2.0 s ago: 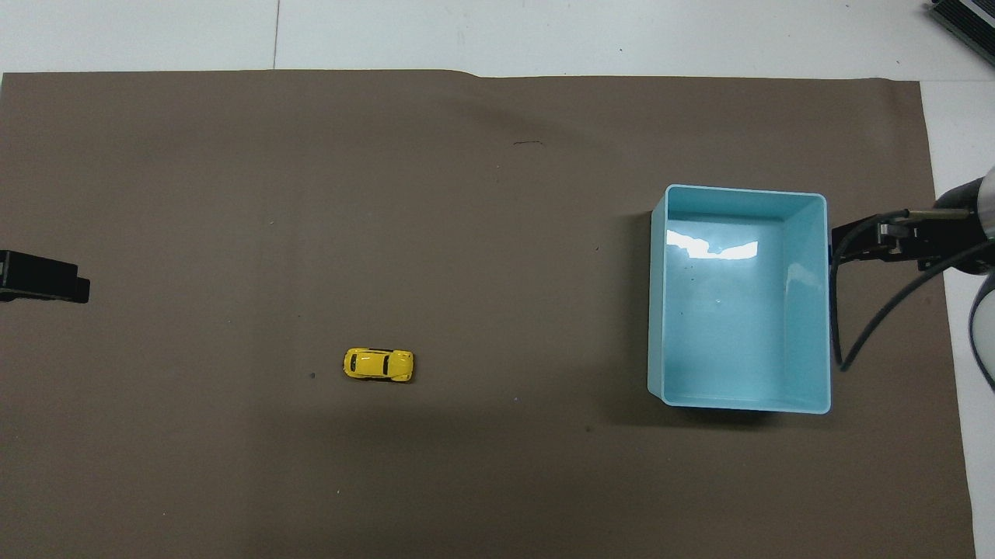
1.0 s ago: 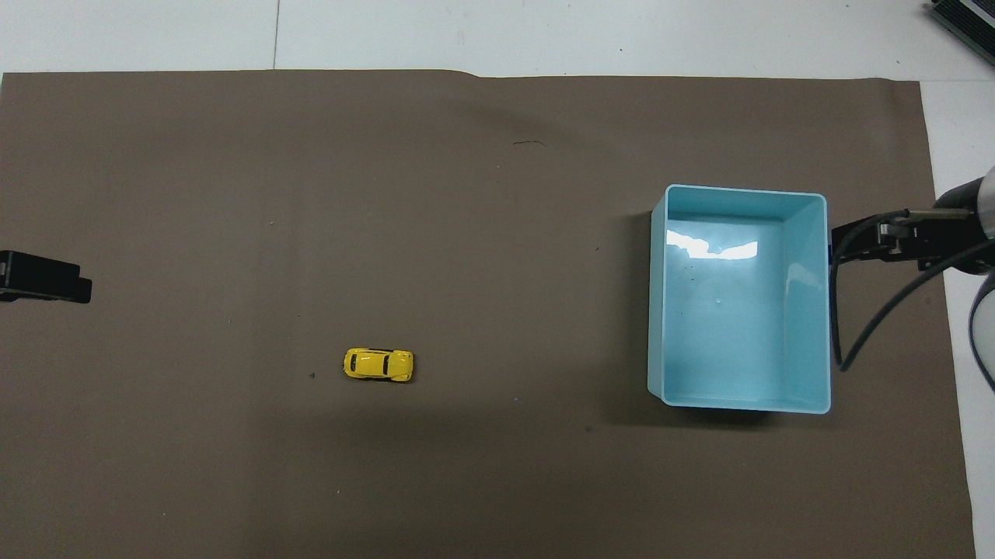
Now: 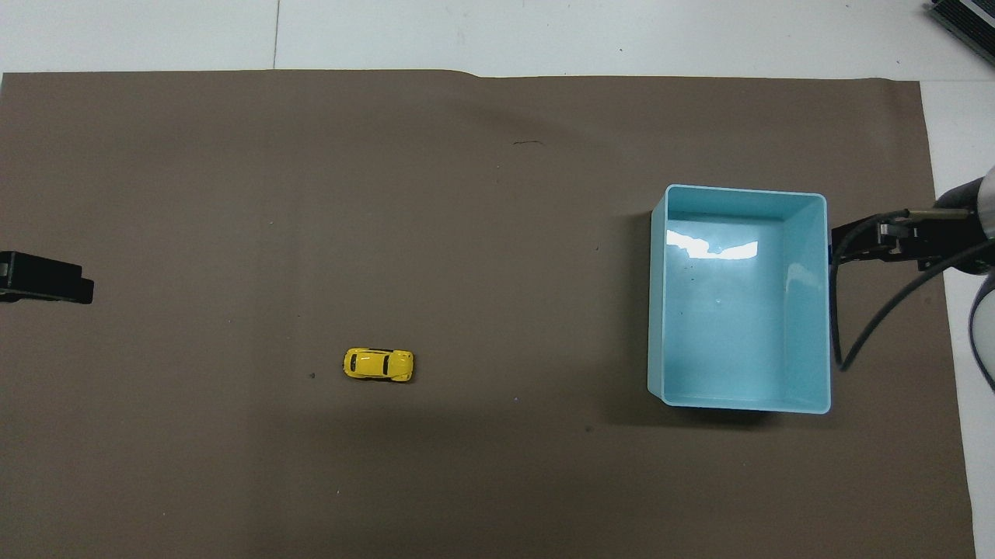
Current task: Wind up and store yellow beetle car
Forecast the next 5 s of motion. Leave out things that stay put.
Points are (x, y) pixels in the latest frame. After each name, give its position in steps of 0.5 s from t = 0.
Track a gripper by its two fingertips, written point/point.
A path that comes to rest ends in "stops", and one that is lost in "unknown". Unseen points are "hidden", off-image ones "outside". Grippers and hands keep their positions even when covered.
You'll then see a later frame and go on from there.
robot's left gripper: (81, 291)/outside (82, 291)/outside (83, 291)/outside (85, 293)/outside (124, 305)/(42, 362) (230, 316)/(196, 391) (305, 323)/(298, 390) (365, 342)/(357, 402) (374, 330)/(369, 387) (375, 332)/(371, 382) (374, 346)/(373, 369)

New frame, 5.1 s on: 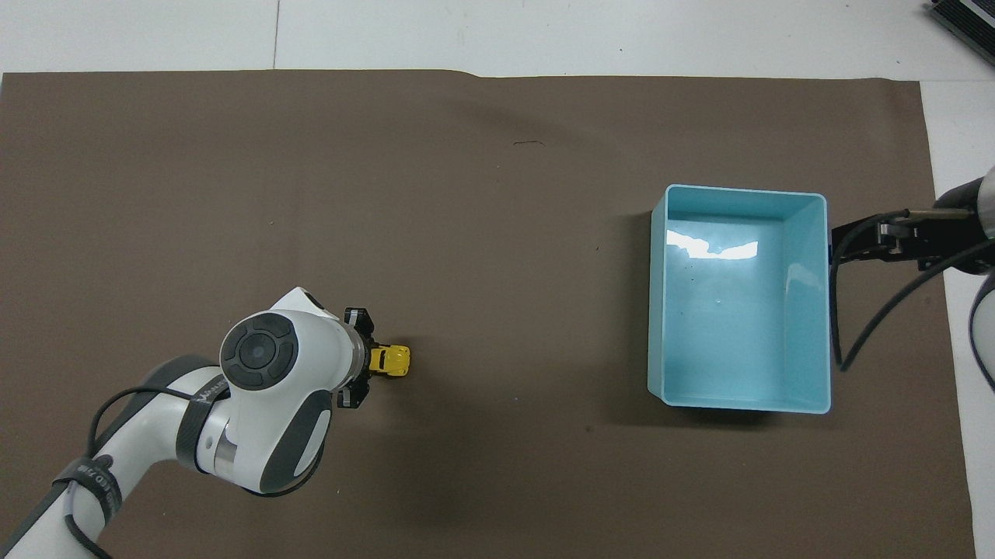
yellow toy beetle car: (375, 360) (334, 348) (309, 342) (331, 341) (463, 333) (611, 320) stops
robot's left gripper: (372, 345)/(370, 368) (330, 334)/(330, 358) (301, 330)/(302, 353) (292, 316)/(296, 361) (282, 290)/(286, 348) (271, 261)/(275, 320) (269, 226)/(268, 286) (280, 189)/(256, 247) (276, 191)/(231, 239) (250, 233)/(182, 253) (206, 258)/(131, 261)
robot's right gripper: (919, 261)/(835, 255) (919, 261)/(835, 255) (919, 261)/(835, 255) (919, 261)/(835, 255) (919, 261)/(835, 255) (919, 261)/(835, 255) (919, 261)/(835, 255) (919, 261)/(835, 255) (921, 269)/(836, 263) (921, 274)/(836, 263) (903, 293)/(827, 252)

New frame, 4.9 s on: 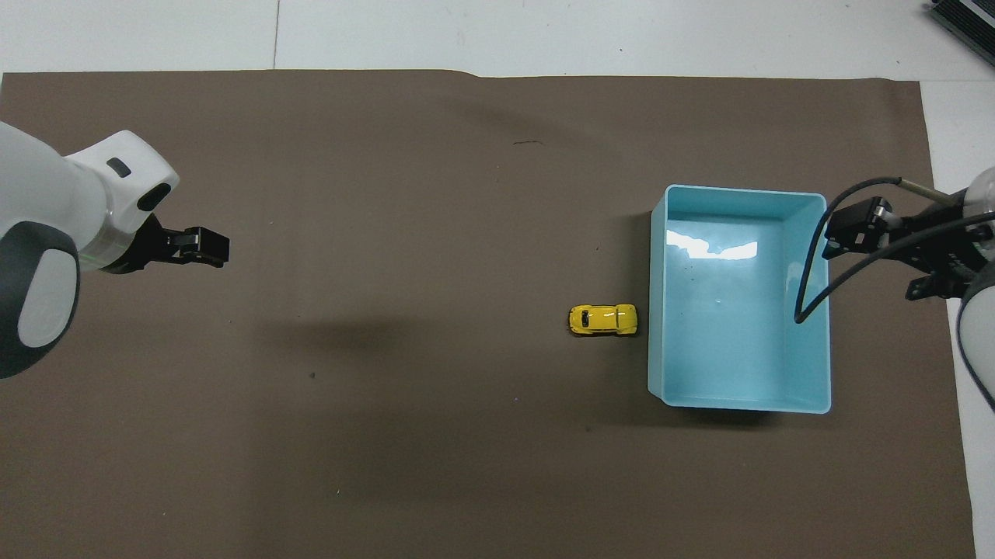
yellow toy beetle car: (603, 320) (603, 320) (603, 320) (603, 320) (603, 320) (604, 320) (606, 317) (606, 304) (664, 281) (714, 270) (730, 292)
robot's left gripper: (219, 258)/(146, 261) (162, 260)/(80, 261) (120, 275)/(28, 275) (97, 287)/outside (87, 301)/outside (85, 306)/outside stops
robot's right gripper: (911, 287)/(832, 252) (833, 305)/(776, 249) (726, 314)/(692, 254) (657, 327)/(641, 267) (604, 349)/(597, 293) (607, 355)/(598, 304) (606, 335)/(602, 310) (604, 318)/(600, 291) (658, 300)/(649, 271) (723, 287)/(707, 261) (735, 307)/(710, 289)

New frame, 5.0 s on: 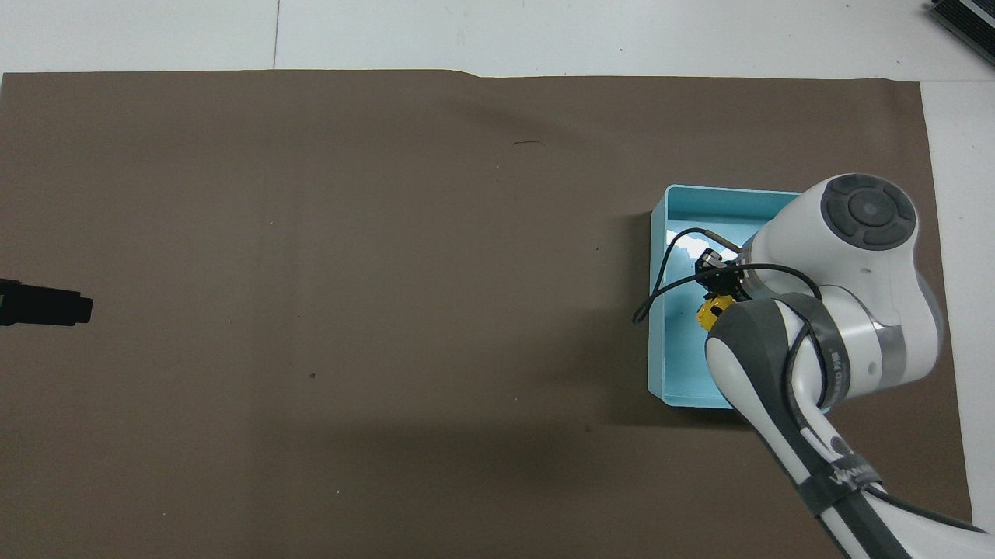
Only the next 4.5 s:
yellow toy beetle car: (731, 293) (734, 312) (737, 325) (732, 340) stops
robot's right gripper: (735, 310)/(710, 292) (744, 319)/(714, 311) (749, 330)/(721, 326) (743, 344)/(717, 342) (751, 341)/(703, 337) (810, 296)/(746, 293) (887, 278)/(813, 270) (959, 281)/(874, 265) (952, 282)/(867, 265) unknown

